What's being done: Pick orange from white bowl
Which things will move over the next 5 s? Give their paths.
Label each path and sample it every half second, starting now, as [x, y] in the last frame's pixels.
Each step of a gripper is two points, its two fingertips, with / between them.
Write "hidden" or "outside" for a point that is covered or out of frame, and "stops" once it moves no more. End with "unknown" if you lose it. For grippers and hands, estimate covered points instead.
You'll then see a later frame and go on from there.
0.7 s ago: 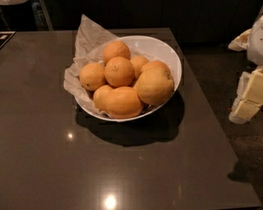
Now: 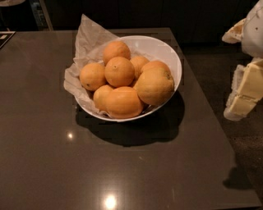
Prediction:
robot gripper: [231, 116]/[224, 39] [225, 112]/[216, 35] [213, 106]/[206, 34] [197, 100]/[194, 35] [186, 98]/[185, 41] [180, 99]/[178, 48] [174, 101]/[173, 55] [170, 102]/[168, 60] [166, 104]/[165, 64] [163, 107]/[162, 67] [162, 111]/[160, 68]

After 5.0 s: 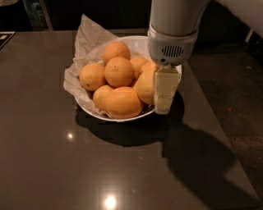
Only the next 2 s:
large orange: [155, 86] [155, 85] [154, 84] [156, 82] [160, 80]
robot gripper: [162, 111]/[160, 68] [161, 107]/[160, 69] [160, 103]/[159, 70] [162, 100]/[160, 67] [168, 99]/[164, 57]

